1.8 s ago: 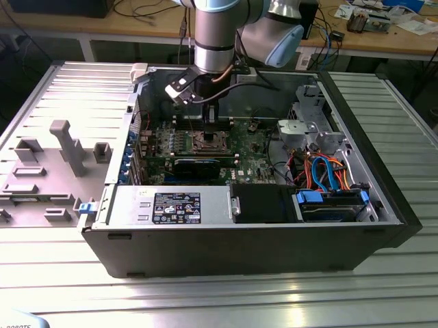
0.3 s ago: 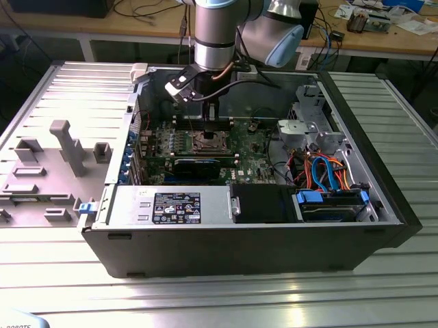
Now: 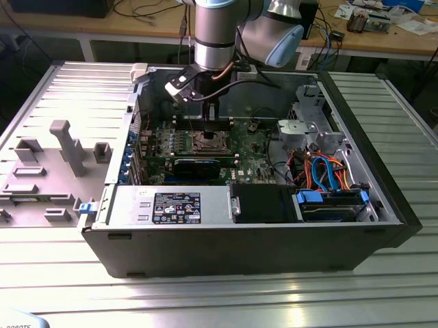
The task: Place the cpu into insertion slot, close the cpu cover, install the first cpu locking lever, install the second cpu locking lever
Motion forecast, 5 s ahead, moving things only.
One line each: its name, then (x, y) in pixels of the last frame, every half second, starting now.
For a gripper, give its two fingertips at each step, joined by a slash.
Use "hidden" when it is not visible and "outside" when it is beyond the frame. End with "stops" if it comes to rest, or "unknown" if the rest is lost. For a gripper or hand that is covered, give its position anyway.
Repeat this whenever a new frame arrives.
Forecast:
gripper: (209, 138)/(209, 138) (209, 137)/(209, 137) (209, 135)/(209, 135) (209, 135)/(209, 135) (209, 134)/(209, 134) (209, 133)/(209, 133) (209, 131)/(209, 131) (209, 127)/(209, 127) (209, 124)/(209, 124) (209, 121)/(209, 121) (209, 117)/(209, 117)

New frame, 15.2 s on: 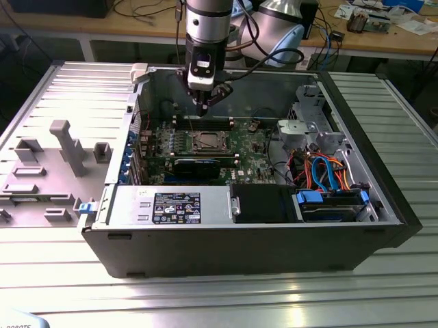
gripper: (201, 115)/(201, 115) (202, 116)/(201, 116) (202, 116)/(202, 116) (203, 117)/(203, 117) (205, 118)/(205, 118) stops

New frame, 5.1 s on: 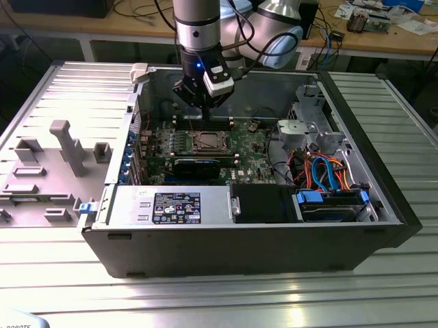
gripper: (207, 120)/(206, 120) (207, 120)/(207, 120) (206, 120)/(206, 119) (204, 120)/(204, 120) (202, 120)/(201, 120) (201, 120)/(200, 120) (200, 120)/(200, 120) (196, 121)/(196, 121) (188, 121)/(188, 121) (186, 121)/(186, 121) (183, 121)/(183, 121)

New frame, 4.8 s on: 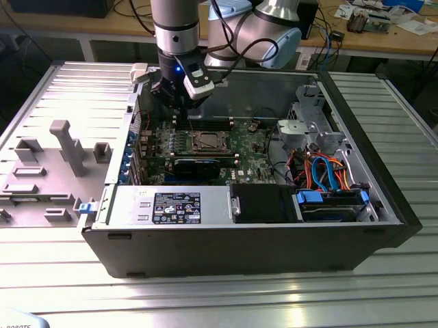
metal CPU locking lever: (190, 124) (190, 124) (190, 124) (190, 124) (190, 124) (196, 124) (205, 125) stops
gripper: (184, 121)/(184, 121) (183, 120)/(182, 120) (183, 117)/(182, 117) (183, 117)/(183, 117) (185, 117)/(185, 117) (191, 116)/(190, 116) (199, 118)/(199, 118) (201, 121)/(201, 121) (202, 121)/(202, 121) (204, 121)/(204, 121) (207, 122)/(207, 122)

